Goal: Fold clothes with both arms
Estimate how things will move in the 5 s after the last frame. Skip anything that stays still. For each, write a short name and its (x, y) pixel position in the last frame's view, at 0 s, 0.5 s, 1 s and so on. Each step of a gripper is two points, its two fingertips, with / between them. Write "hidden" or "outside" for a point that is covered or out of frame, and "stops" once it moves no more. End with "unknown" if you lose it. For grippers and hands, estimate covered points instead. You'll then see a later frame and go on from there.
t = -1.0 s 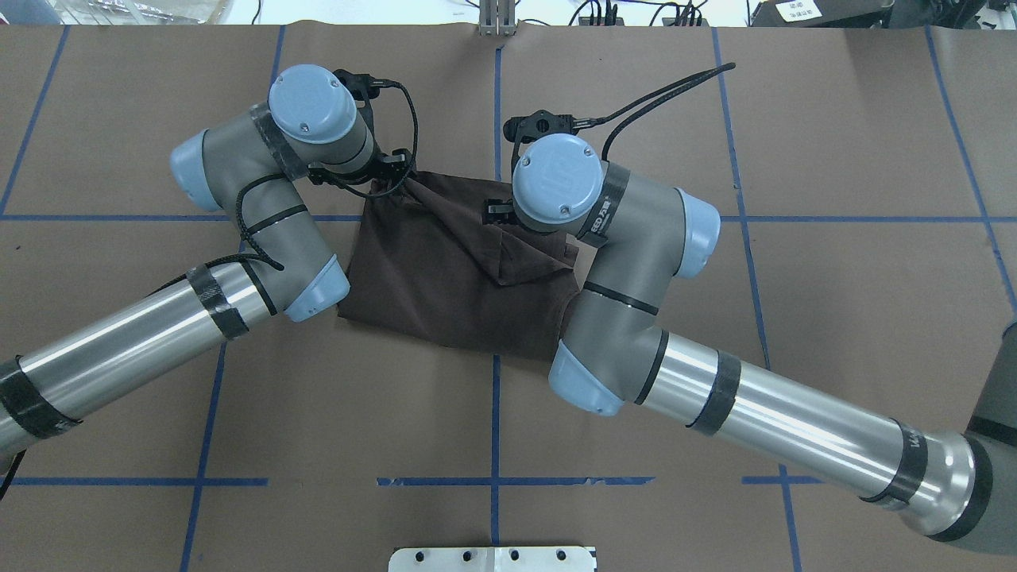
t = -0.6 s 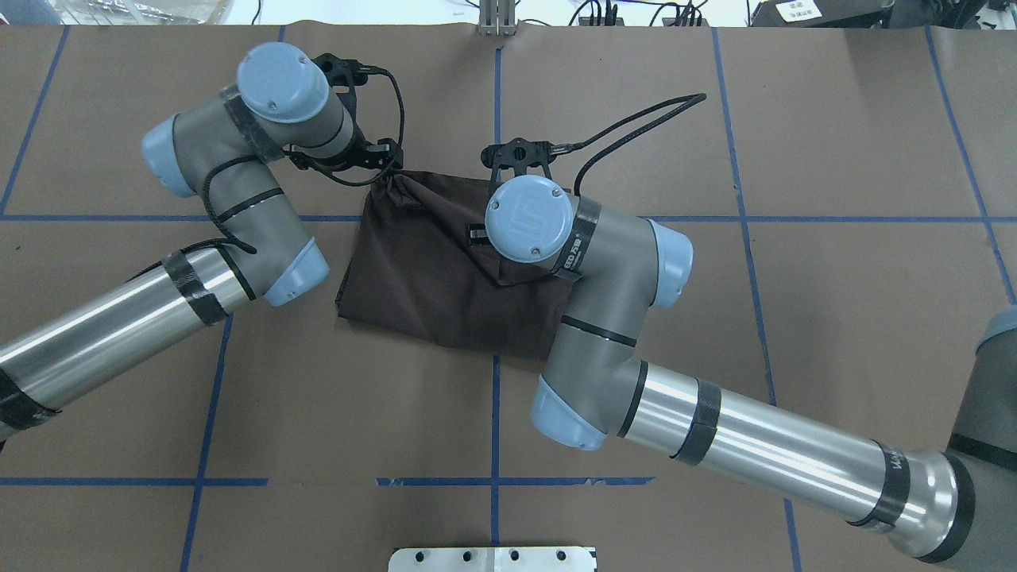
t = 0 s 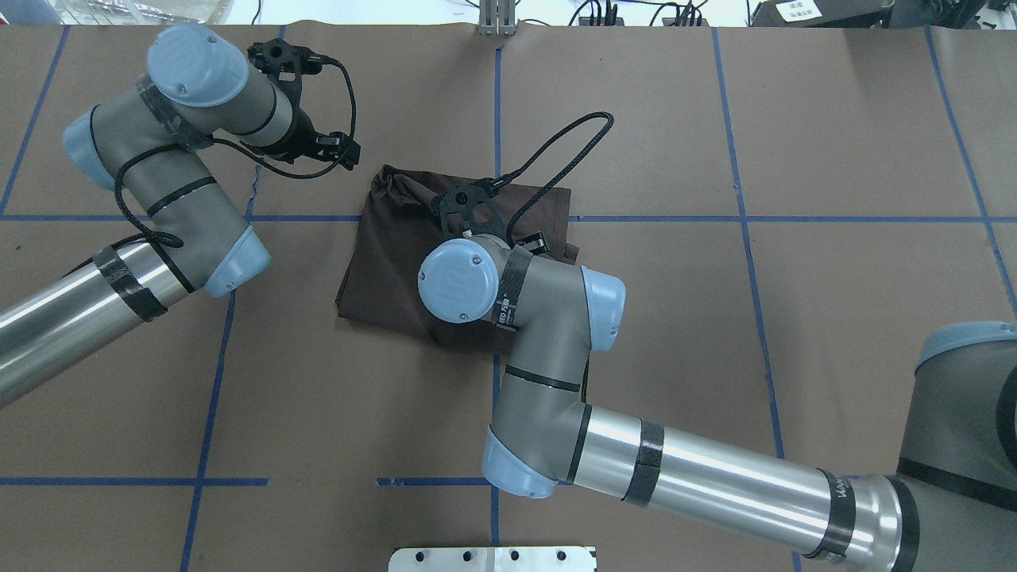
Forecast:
robot's left gripper: (297, 158)/(351, 164) (295, 159)/(349, 165) (295, 159)/(348, 165) (295, 159)/(349, 165) (296, 159)/(350, 165) (297, 158)/(351, 164) (299, 156)/(354, 162) (250, 176)/(307, 184) (91, 153)/(151, 176) outside outside
robot's right gripper: (482, 261)/(529, 244) (481, 276)/(520, 260) (494, 274)/(517, 264) (513, 246)/(513, 246) (542, 196)/(542, 196) (539, 176)/(560, 169) (531, 144)/(587, 132) (636, 115)/(696, 100) (826, 138)/(890, 118) (985, 210)/outside outside

